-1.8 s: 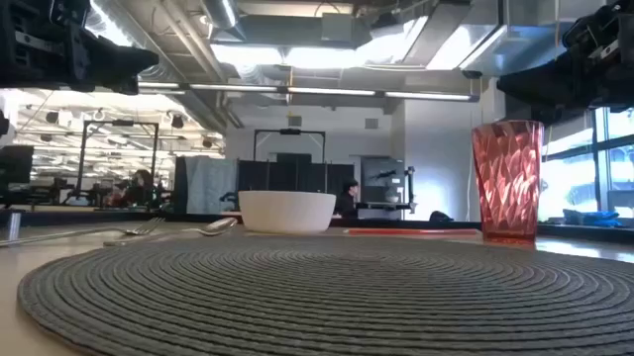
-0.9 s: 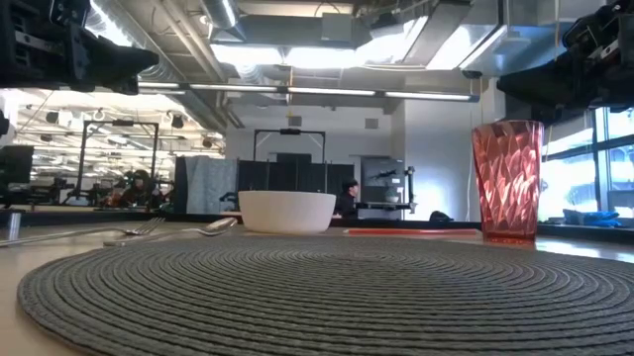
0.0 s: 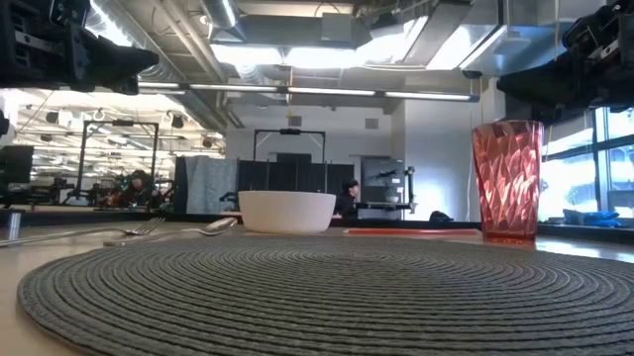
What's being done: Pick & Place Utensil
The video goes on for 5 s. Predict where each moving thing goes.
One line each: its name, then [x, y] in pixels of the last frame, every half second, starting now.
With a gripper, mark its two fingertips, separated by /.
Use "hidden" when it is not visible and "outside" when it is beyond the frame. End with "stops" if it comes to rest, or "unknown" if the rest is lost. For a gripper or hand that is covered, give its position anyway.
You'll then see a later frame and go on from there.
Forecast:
robot's left gripper: [153, 58]/[153, 57] [153, 58]/[153, 57] [153, 58]/[153, 57] [153, 58]/[153, 57] [153, 57]/[153, 57] [153, 57]/[153, 57] [153, 58]/[153, 57] [153, 58]/[153, 57] [146, 19]/[146, 19] [178, 70]/[178, 70] [265, 72]/[265, 71]
robot's right gripper: [504, 82]/[502, 85] [504, 82]/[502, 85] [504, 82]/[502, 85] [504, 82]/[502, 85] [504, 82]/[502, 85] [504, 82]/[502, 85] [504, 82]/[502, 85] [504, 81]/[502, 84] [504, 77]/[502, 79] [508, 64]/[505, 68] [508, 67]/[505, 71]

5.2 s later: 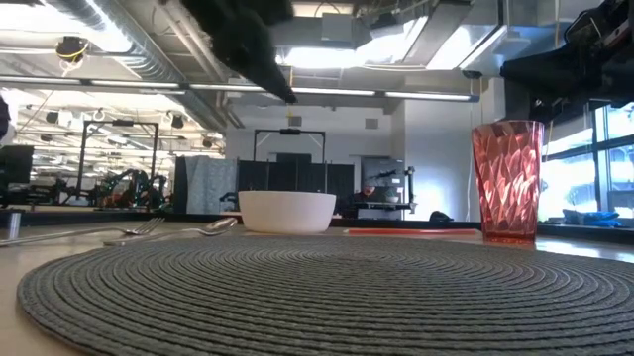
white bowl: [287, 212] [287, 212] [287, 212] [294, 192] [304, 167] [328, 126] [357, 172] [371, 211] stops
robot's left gripper: [296, 103]/[296, 103] [284, 157]/[287, 158] [282, 190]/[281, 194] [283, 202]/[282, 206] [291, 182]/[291, 182] [324, 100]/[324, 100] [323, 138]/[322, 138] [335, 187]/[332, 186] outside [292, 19]/[292, 19] [246, 111]/[246, 111]

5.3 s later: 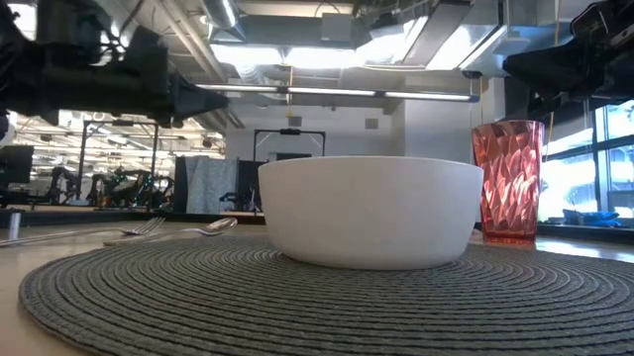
red straw: [411, 231] [411, 231] [411, 231] [411, 231] [411, 231] [411, 231] [412, 231] [413, 231] [410, 191] [404, 92] [428, 12]
robot's left gripper: [226, 99]/[226, 99] [224, 99]/[224, 99] [224, 107]/[224, 107] [224, 116]/[224, 115] [223, 124]/[223, 124] stops
robot's right gripper: [511, 62]/[508, 65] [500, 50]/[499, 52] [402, 65]/[402, 65] [392, 198]/[390, 199] [384, 200]/[369, 201] [397, 216]/[382, 216] [396, 232]/[384, 231] [390, 234]/[386, 233] [359, 202]/[358, 202] [305, 75]/[305, 75] outside

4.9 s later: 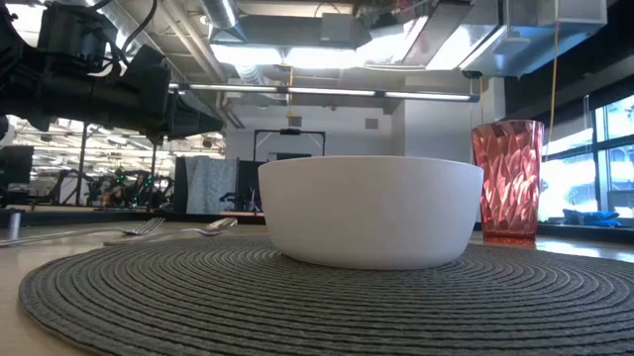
red straw: [398, 12] [478, 24] [488, 55] [485, 110] [485, 136] stops
robot's right gripper: outside outside [482, 11]/[482, 11] [471, 80]/[471, 80] [470, 103]/[471, 104] [472, 96]/[472, 101] [490, 33]/[482, 41] [533, 100]/[519, 102] [538, 107]/[523, 108] [536, 125]/[521, 123] [527, 133]/[515, 131]

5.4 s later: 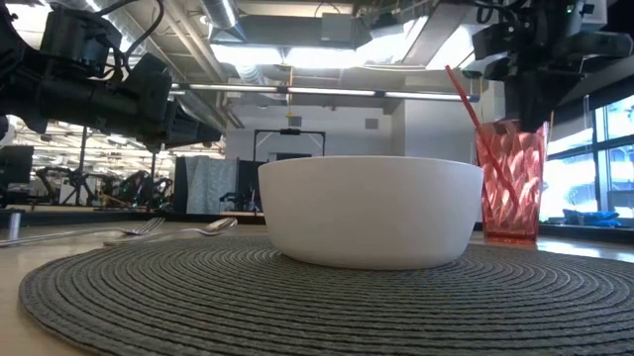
red straw: [483, 136] [475, 106] [470, 98] [465, 110] [459, 103] [454, 109] stops
red translucent cup: [511, 181] [506, 152] [506, 145] [503, 154] [490, 144] [489, 152] [489, 158] stops
robot's left gripper: [220, 135]/[221, 135] [220, 135]/[221, 135] [220, 135]/[221, 135] [220, 135]/[221, 135] [220, 135]/[221, 135] [220, 135]/[221, 135] [220, 135]/[221, 135] [221, 135]/[221, 135] [221, 135]/[221, 135] [231, 145]/[231, 145] [203, 179]/[205, 178]
robot's right gripper: [528, 133]/[524, 133] [513, 95]/[512, 95] [546, 89]/[544, 90] [524, 79]/[522, 79] [522, 71]/[520, 72] [524, 89]/[522, 90] [515, 71]/[490, 80] outside outside [510, 13]/[508, 15] [510, 21]/[507, 22]

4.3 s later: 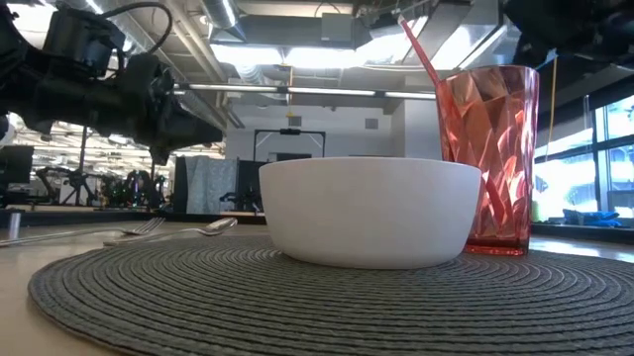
metal spoon: [184, 231] [184, 231] [188, 231] [191, 231] [214, 183] [236, 162] [257, 150] [277, 139] [293, 163] [302, 184] [302, 185]
robot's left gripper: [222, 135]/[222, 134] [215, 149]/[216, 149] [196, 227]/[203, 227] [197, 242]/[201, 243] [218, 206]/[218, 206] [282, 83]/[282, 83] [283, 146]/[282, 146] [297, 151]/[295, 152] [303, 153]/[301, 154] [317, 153]/[310, 158] [290, 25]/[289, 26]
robot's right gripper: [508, 6]/[508, 6] [509, 23]/[507, 25] [509, 23]/[507, 25] [509, 24]/[507, 26] [509, 25]/[507, 27] [509, 25]/[507, 27] [508, 29]/[506, 30] [508, 29]/[506, 30] [508, 29]/[506, 31] [508, 29]/[506, 30] [509, 35]/[507, 37]

